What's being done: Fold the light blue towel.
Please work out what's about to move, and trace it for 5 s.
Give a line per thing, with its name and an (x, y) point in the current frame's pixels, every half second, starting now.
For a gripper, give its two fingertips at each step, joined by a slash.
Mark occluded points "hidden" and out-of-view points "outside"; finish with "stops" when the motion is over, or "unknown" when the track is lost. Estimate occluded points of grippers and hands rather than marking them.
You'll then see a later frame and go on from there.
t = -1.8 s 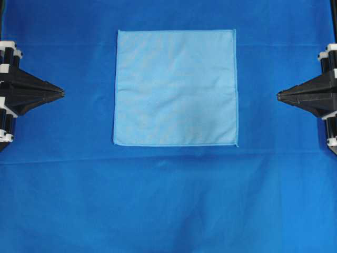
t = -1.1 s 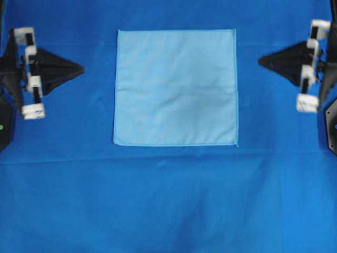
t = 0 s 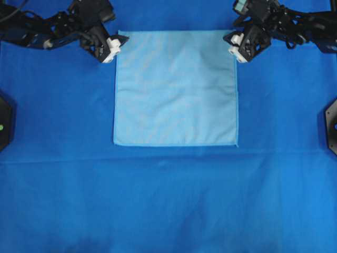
light blue towel: (176, 88) (176, 86) (176, 83) (175, 86) (176, 93) (176, 102) (176, 110) (176, 114) stops
robot's left gripper: (117, 13)/(133, 38) (122, 20)/(132, 37) (125, 27)/(127, 31) (125, 25)/(127, 28) (123, 73)/(124, 77) (124, 125)/(124, 129) (126, 128)/(126, 132) (127, 109)/(125, 139) (127, 73)/(130, 102) (126, 72)/(130, 98) (122, 85)/(123, 92)
robot's right gripper: (221, 41)/(237, 18) (229, 34)/(236, 24) (229, 35)/(234, 28) (232, 28)/(238, 20) (233, 79)/(237, 70) (231, 121)/(234, 112) (229, 124)/(232, 114) (227, 137)/(234, 110) (230, 92)/(242, 68) (224, 96)/(236, 74) (225, 92)/(230, 82)

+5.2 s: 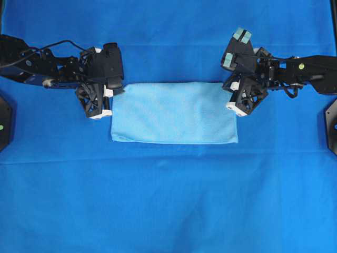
light blue towel: (175, 113) (176, 105) (178, 88) (184, 85) (191, 86) (200, 85) (228, 90) (224, 91) (203, 93) (197, 95) (188, 97)
robot's left gripper: (121, 87)/(121, 92) (124, 80)/(124, 85) (125, 71)/(125, 76) (134, 105)/(134, 111) (181, 142)/(180, 148) (198, 144)/(197, 150) (244, 152)/(243, 158) (228, 153)/(227, 159) (188, 150)/(187, 155) (185, 150)/(184, 157) (187, 142)/(183, 172)
robot's right gripper: (225, 92)/(229, 84) (232, 82)/(236, 73) (244, 74)/(249, 64) (238, 47)/(244, 38) (198, 13)/(204, 4) (193, 12)/(199, 2) (229, 19)/(235, 9) (216, 24)/(222, 15) (186, 29)/(191, 20) (180, 31)/(184, 22) (174, 42)/(184, 15)

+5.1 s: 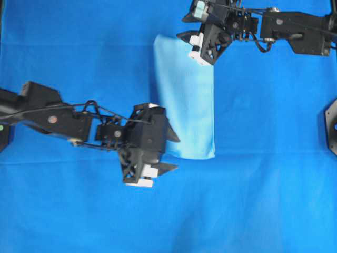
light blue towel: (186, 97) (185, 97) (184, 98) (183, 98) (183, 98) (183, 98) (183, 97) (183, 95) (182, 91) (180, 93) (180, 109)
robot's left gripper: (184, 140)/(180, 171) (149, 113)/(146, 144) (106, 79)/(106, 110) (101, 77)/(102, 108) (115, 63)/(119, 93) (150, 36)/(159, 60) (157, 33)/(166, 53) (163, 42)/(165, 47) (165, 29)/(167, 33) (164, 41)/(165, 45) (160, 108)/(160, 113)
robot's right gripper: (173, 41)/(184, 14) (195, 46)/(206, 16) (234, 77)/(244, 48) (236, 79)/(245, 51) (230, 62)/(242, 36) (204, 48)/(217, 26) (199, 51)/(212, 31) (202, 50)/(207, 41) (206, 38)/(211, 29) (206, 45)/(211, 36) (210, 98)/(214, 88)

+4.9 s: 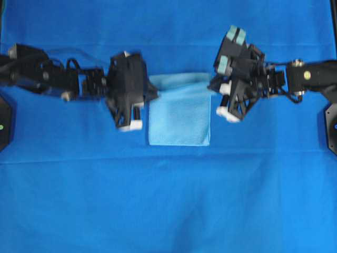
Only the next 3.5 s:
light blue towel: (180, 108) (180, 114) stops
robot's left gripper: (160, 96)/(160, 101) (157, 127)/(156, 132) (159, 121)/(157, 139) (155, 119)/(152, 144) (125, 118)/(119, 147) (67, 99)/(61, 131) (50, 92)/(47, 121) (50, 91)/(47, 120)
robot's right gripper: (209, 90)/(213, 80) (207, 115)/(211, 104) (198, 128)/(207, 101) (194, 142)/(200, 113) (216, 135)/(222, 101) (263, 117)/(268, 81) (286, 112)/(291, 79) (285, 111)/(290, 79)

